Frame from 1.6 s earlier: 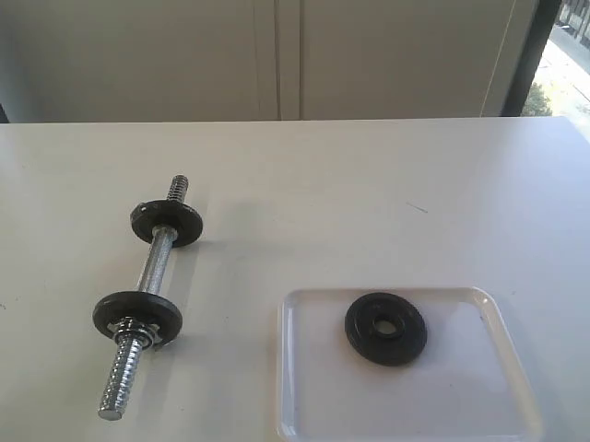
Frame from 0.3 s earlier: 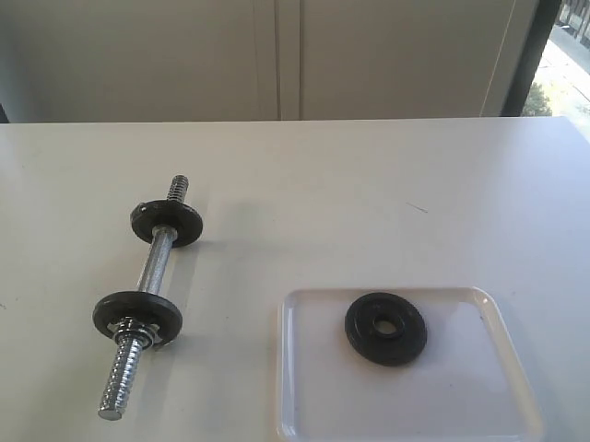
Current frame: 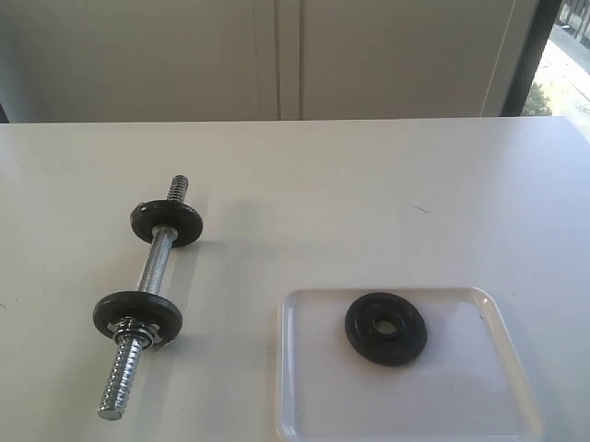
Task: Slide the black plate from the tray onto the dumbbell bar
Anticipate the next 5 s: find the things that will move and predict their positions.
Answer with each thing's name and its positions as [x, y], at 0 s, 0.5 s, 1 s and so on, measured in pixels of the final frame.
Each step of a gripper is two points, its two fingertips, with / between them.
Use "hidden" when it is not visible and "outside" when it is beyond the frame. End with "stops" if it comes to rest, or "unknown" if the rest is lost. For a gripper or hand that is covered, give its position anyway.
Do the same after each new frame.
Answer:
chrome dumbbell bar with plates: [150, 279] [150, 279] [150, 279] [150, 279] [150, 279] [150, 279] [143, 281] [132, 308] [130, 323] [132, 327] [134, 329]
robot's left gripper: outside outside outside [148, 213]/[151, 213] [135, 245]/[186, 242] [147, 257]/[188, 254] [156, 259]/[183, 257] [147, 280]/[174, 281] [168, 291]/[191, 295] [176, 295]/[197, 302] [178, 297]/[198, 305]

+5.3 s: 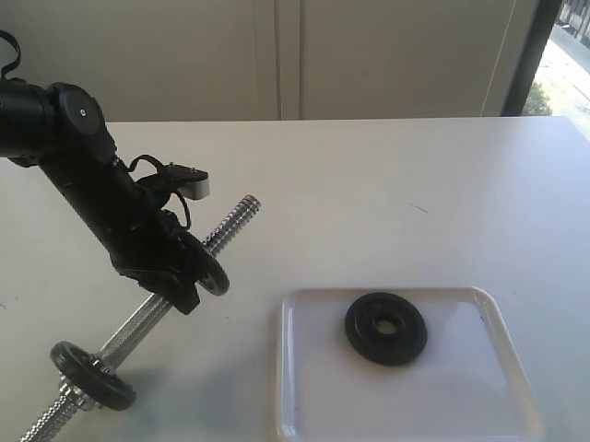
black weight plate: [385, 329] [385, 329] [385, 329] [385, 329] [385, 329] [386, 329] [400, 326] [402, 267] [380, 226] [350, 204] [296, 204]
robot's left gripper: [179, 297]/[198, 305] [180, 298]/[199, 307] [182, 299]/[199, 309] [182, 299]/[199, 309] [182, 299]/[199, 309] [182, 299]/[199, 309] [182, 299]/[199, 309] [182, 300]/[199, 310] [185, 304]/[200, 315] [189, 308]/[203, 319] [190, 309]/[204, 321]
robot's right gripper: outside [477, 277]/[477, 277] [429, 284]/[429, 284] [362, 317]/[435, 269] [349, 336]/[421, 300] [351, 355]/[419, 320] [358, 356]/[422, 322] [361, 281]/[429, 250] [342, 219]/[397, 222] [325, 173]/[355, 210] [271, 172]/[299, 216]

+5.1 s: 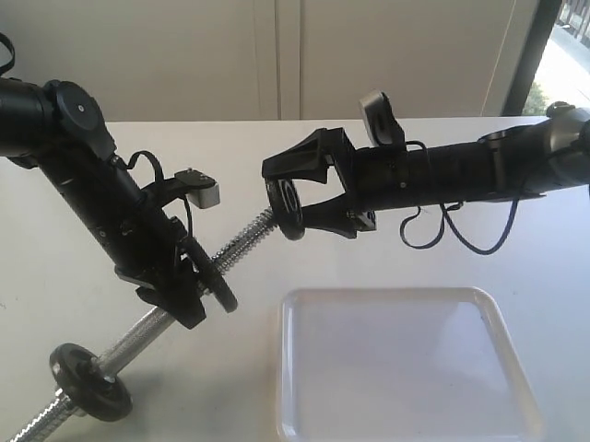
black weight plate: [284, 205] [279, 203] [287, 208] [288, 220] [284, 225] [283, 225] [286, 230] [279, 250] [266, 257] [264, 252] [251, 261]
robot's left gripper: [190, 309]/[204, 321] [190, 310]/[204, 322] [190, 311]/[204, 323] [190, 311]/[204, 323] [190, 313]/[204, 325] [191, 312]/[204, 324] [191, 314]/[203, 326] [187, 320]/[198, 333] [189, 320]/[200, 334] [196, 314]/[208, 327] [199, 313]/[211, 325]
robot's right gripper: [264, 169]/[292, 214] [251, 170]/[284, 213] [259, 176]/[289, 215] [259, 190]/[290, 227] [259, 191]/[287, 232] [259, 189]/[286, 231] [258, 199]/[287, 242] [250, 218]/[282, 258] [235, 225]/[270, 264] [235, 218]/[268, 259] [217, 228]/[253, 268]

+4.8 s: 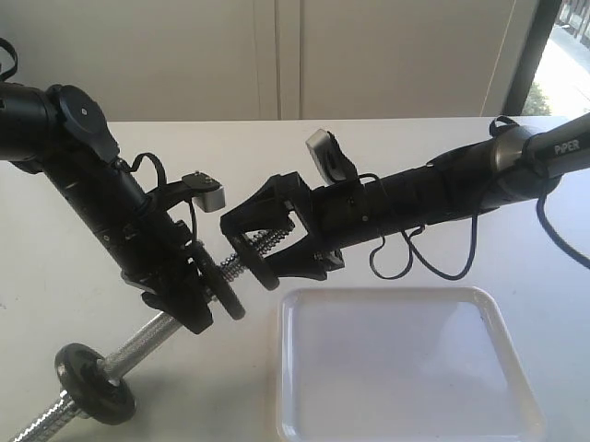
black weight plate: [253, 261] [249, 262] [249, 262] [249, 262] [238, 265] [228, 268] [228, 267] [229, 268] [234, 273] [228, 285] [232, 290]
robot's left gripper: [198, 313]/[210, 326] [199, 313]/[211, 325] [199, 312]/[211, 325] [199, 312]/[211, 325] [199, 312]/[211, 324] [198, 310]/[211, 322] [198, 310]/[211, 322] [198, 309]/[211, 321] [200, 305]/[217, 315] [194, 316]/[211, 327] [192, 314]/[218, 330]
robot's right gripper: [221, 225]/[256, 265] [217, 227]/[253, 267] [217, 228]/[253, 265] [217, 229]/[253, 265] [214, 224]/[254, 270] [240, 220]/[275, 265] [282, 227]/[285, 231] [316, 178]/[316, 178] [394, 189]/[394, 189] [408, 211]/[408, 211] [398, 236]/[398, 236]

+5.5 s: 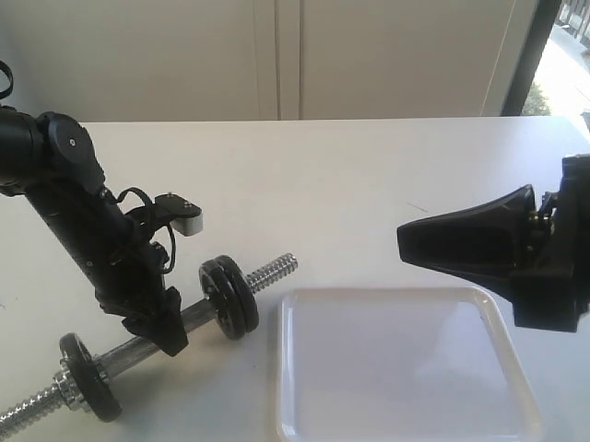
black weight plate: [236, 295] [236, 289] [232, 277] [237, 265] [255, 259] [283, 265] [275, 263] [252, 259] [241, 257] stops
chrome dumbbell bar with plates: [149, 342] [155, 341] [164, 338] [183, 331] [213, 326] [254, 334] [247, 333] [220, 327] [207, 323] stops
white plastic tray: [405, 366] [405, 366] [405, 366] [405, 366] [409, 367] [427, 374] stops
robot's left gripper: [159, 331]/[185, 351] [160, 342]/[178, 355] [168, 340]/[191, 345] [190, 321]/[216, 320] [207, 310]/[230, 305] [245, 288]/[248, 287] [224, 296]/[228, 296] [202, 308]/[205, 308] [200, 311]/[203, 311] [191, 311]/[194, 311] [145, 275]/[148, 276]
robot's right gripper: [397, 241]/[397, 241] [397, 241]/[397, 241] [396, 242]/[396, 242] [398, 246]/[399, 246] [399, 246]/[399, 246] [400, 248]/[400, 248] [432, 239]/[432, 239] [431, 244]/[432, 244] [428, 250]/[428, 250] [426, 258]/[426, 258] [429, 275]/[429, 275]

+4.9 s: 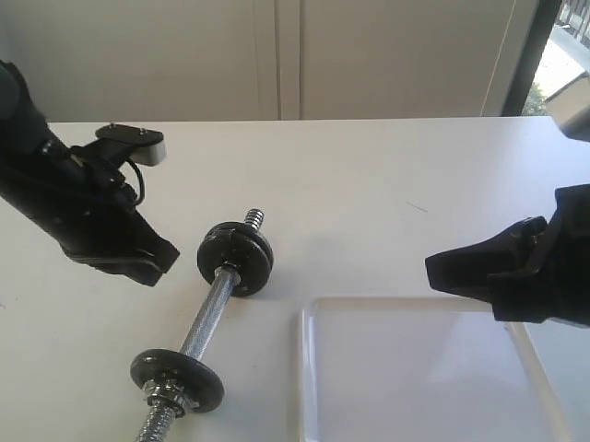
black weight plate: [237, 257] [238, 257] [239, 257] [238, 257] [237, 257] [238, 256] [245, 252] [251, 247] [257, 244] stops
chrome dumbbell bar with plates: [204, 323] [205, 323] [205, 323] [205, 323] [205, 323] [206, 322] [215, 316] [224, 310] [233, 304] [237, 301] [239, 302]
robot's left gripper: [155, 276]/[159, 277] [121, 390]/[124, 391] [100, 427]/[155, 433] [126, 438]/[180, 435] outside/[188, 440] outside outside outside [198, 424]/[222, 410] [204, 420]/[228, 405] [208, 419]/[232, 403]

